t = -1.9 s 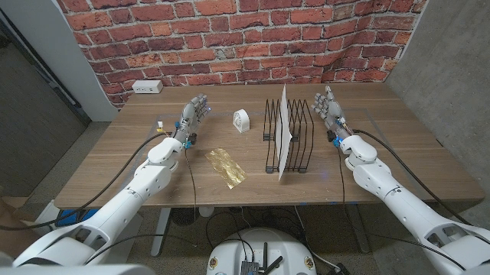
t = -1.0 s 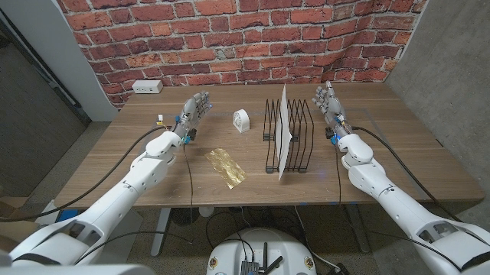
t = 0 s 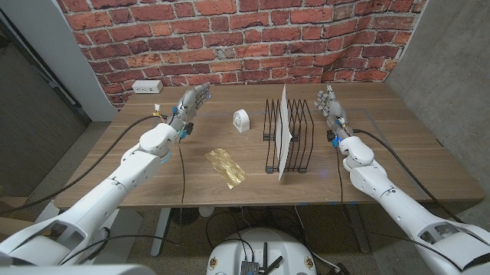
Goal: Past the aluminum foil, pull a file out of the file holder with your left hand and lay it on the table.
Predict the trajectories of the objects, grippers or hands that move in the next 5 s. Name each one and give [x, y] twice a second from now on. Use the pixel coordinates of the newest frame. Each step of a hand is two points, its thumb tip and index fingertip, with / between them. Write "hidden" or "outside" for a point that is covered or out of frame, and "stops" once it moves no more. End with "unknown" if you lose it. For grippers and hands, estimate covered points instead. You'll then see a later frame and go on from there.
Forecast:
left robot hand: [205, 87]/[209, 82] [208, 82]/[211, 73] [216, 76]/[221, 62] [228, 73]/[234, 59] [239, 70]/[246, 56] [247, 71]/[257, 57] [252, 74]/[266, 60] [256, 78]/[275, 64] [258, 81]/[280, 70] [260, 85]/[285, 76] [262, 88]/[290, 82]

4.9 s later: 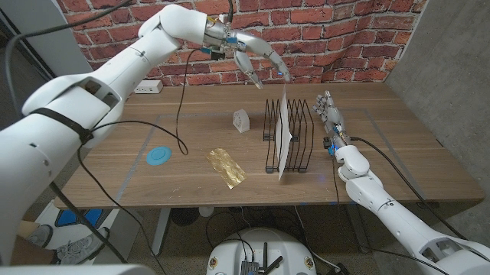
left robot hand: [261, 88]/[289, 81] [264, 90]/[293, 85] [266, 93]/[296, 89] [267, 96]/[297, 95] [270, 98]/[298, 99] [272, 100]/[297, 100] [275, 101]/[297, 102] [276, 102]/[295, 103] [276, 102]/[293, 104] [277, 102]/[290, 104] [278, 102]/[288, 104]
right robot hand: [328, 92]/[319, 96] [329, 93]/[321, 96] [331, 93]/[322, 97] [333, 94]/[324, 97] [335, 94]/[326, 98] [335, 95]/[326, 99] [336, 95]/[327, 99] stops

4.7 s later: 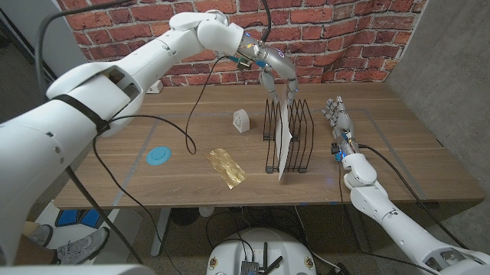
white paper sheet: [284, 131] [283, 131] [283, 131] [282, 131] [282, 129] [282, 125] [282, 121] [283, 117] [283, 110] [283, 102] [283, 99]
left robot hand: [277, 102]/[289, 105] [279, 102]/[288, 104] [281, 102]/[286, 104] [283, 101]/[286, 103] [284, 101]/[286, 102] [284, 98]/[287, 99] [284, 93]/[287, 95] [284, 88]/[287, 90] [283, 82]/[286, 84] [281, 73]/[285, 76] [279, 69]/[283, 72]

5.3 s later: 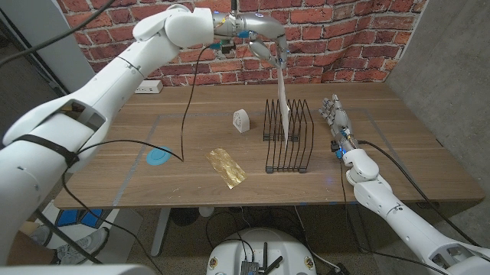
white paper sheet: [283, 98] [279, 93] [276, 86] [272, 79] [267, 67] [262, 57] [257, 50] [253, 47] [249, 48] [243, 53] [238, 59]
left robot hand: [278, 66]/[283, 69] [273, 63]/[277, 65] [267, 54]/[271, 57] [261, 45]/[265, 48] [255, 33]/[260, 35] [250, 24]/[255, 25] [245, 15]/[251, 17] [240, 11]/[247, 13] [235, 15]/[241, 16] [229, 22]/[235, 22] [224, 28]/[230, 29]
right robot hand: [335, 95]/[325, 99] [332, 93]/[323, 98] [330, 92]/[321, 97] [328, 91]/[318, 95] [327, 90]/[318, 95] [325, 90]/[316, 95] [324, 89]/[315, 95] [322, 89]/[313, 95] [320, 90]/[311, 95] [318, 90]/[309, 95] [316, 89]/[308, 95]

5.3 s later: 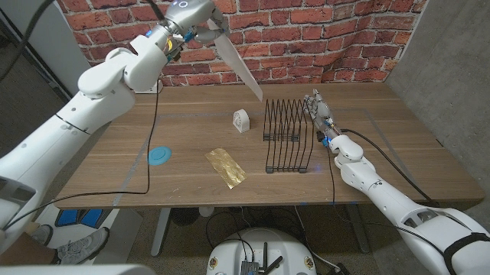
white paper sheet: [237, 62] [234, 70] [234, 77] [234, 86] [231, 95] [225, 100] [219, 105] [219, 112] [223, 118] [227, 121] [227, 124]
left robot hand: [221, 33]/[227, 34] [218, 42]/[224, 42] [216, 52]/[223, 51] [215, 62]/[222, 60] [214, 72]/[219, 70] [206, 79]/[211, 76] [200, 85]/[205, 82] [199, 93]/[204, 91] [201, 102]/[206, 99] [202, 107]/[207, 104] [198, 112]/[203, 110]
right robot hand: [315, 89]/[306, 95] [313, 89]/[304, 95] [310, 89]/[302, 96] [308, 89]/[300, 96] [305, 89]/[298, 96] [302, 89]/[295, 97] stops

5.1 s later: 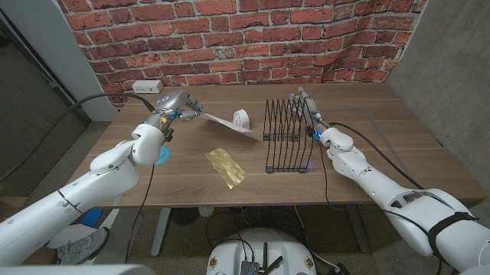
white paper sheet: [227, 125] [224, 129] [224, 132] [224, 135] [220, 138] [216, 141] [214, 141] [213, 142] [211, 143] [207, 144] [207, 144]
left robot hand: [198, 113]/[202, 111] [195, 118]/[200, 115] [195, 122]/[200, 120] [195, 127]/[200, 125] [191, 131]/[195, 129] [186, 134]/[191, 134] [185, 137]/[190, 138] [184, 141]/[190, 142] [183, 144]/[189, 144] [182, 148]/[189, 147] [186, 150]/[190, 145]

